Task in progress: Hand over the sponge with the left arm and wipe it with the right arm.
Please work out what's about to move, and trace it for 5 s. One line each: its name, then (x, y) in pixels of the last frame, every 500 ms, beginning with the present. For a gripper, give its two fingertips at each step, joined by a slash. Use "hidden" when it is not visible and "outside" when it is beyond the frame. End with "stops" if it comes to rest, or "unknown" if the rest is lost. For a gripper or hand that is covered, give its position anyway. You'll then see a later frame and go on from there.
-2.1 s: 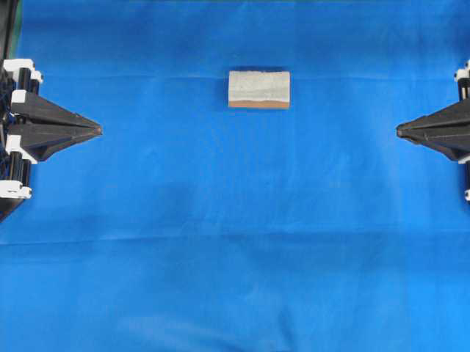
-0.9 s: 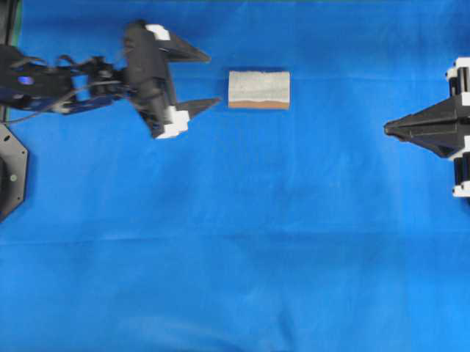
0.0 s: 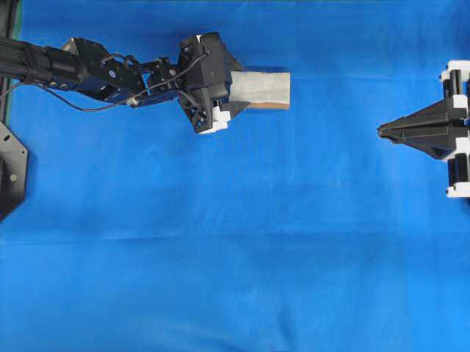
grey and orange sponge: (259, 89) (255, 90) (252, 110) (245, 136) (245, 136) (244, 137) (242, 138) (241, 139) (245, 139) (257, 137) (258, 155)
robot's left gripper: (242, 64)/(250, 108) (240, 80)/(244, 100) (237, 98)/(240, 121) (228, 126)/(232, 149) (228, 127)/(231, 149) (227, 127)/(230, 149) (227, 129)/(230, 148) (230, 128)/(232, 146) (209, 109)/(214, 156) (164, 105)/(167, 155) (165, 106)/(167, 155)
robot's right gripper: (386, 140)/(385, 123) (386, 140)/(385, 123) (380, 136)/(380, 120) (367, 135)/(367, 119) (305, 152)/(306, 115) (257, 157)/(262, 105) (251, 163)/(256, 113) (254, 147)/(255, 129) (262, 147)/(264, 128) (278, 146)/(279, 127) (270, 161)/(272, 144)

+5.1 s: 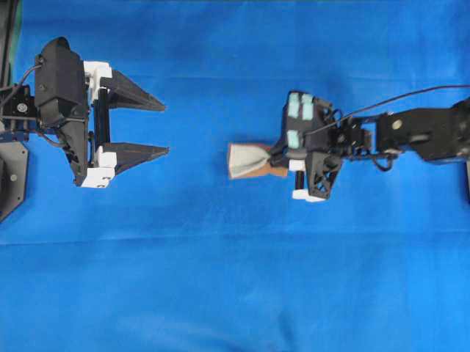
grey and orange sponge: (258, 160) (256, 141) (261, 102) (256, 120) (250, 162) (256, 144) (263, 102) (257, 152) (253, 186) (256, 154) (257, 137)
robot's right gripper: (269, 167)/(270, 151) (266, 165)/(267, 149) (276, 92)/(280, 77) (267, 137)/(270, 122) (266, 207)/(265, 191) (270, 151)/(271, 135) (280, 101)/(283, 86) (271, 186)/(271, 170) (271, 216)/(270, 200) (271, 140)/(272, 124) (270, 143)/(271, 127)

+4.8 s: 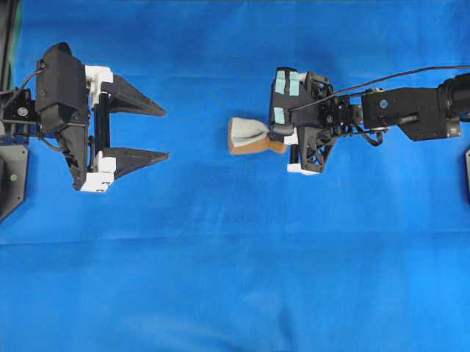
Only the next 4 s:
robot's left gripper: (165, 111)/(166, 161) (165, 111)/(166, 161) (165, 111)/(166, 161) (165, 111)/(166, 161) (164, 111)/(166, 161) (160, 109)/(162, 158) (109, 105)/(107, 157) (73, 113)/(69, 164) (72, 116)/(68, 166)
robot's right gripper: (271, 139)/(272, 123) (268, 147)/(270, 131) (266, 166)/(268, 121) (264, 160)/(267, 112) (276, 147)/(280, 93) (288, 151)/(291, 96) (373, 144)/(378, 85) (416, 157)/(419, 104) (415, 162)/(417, 110)

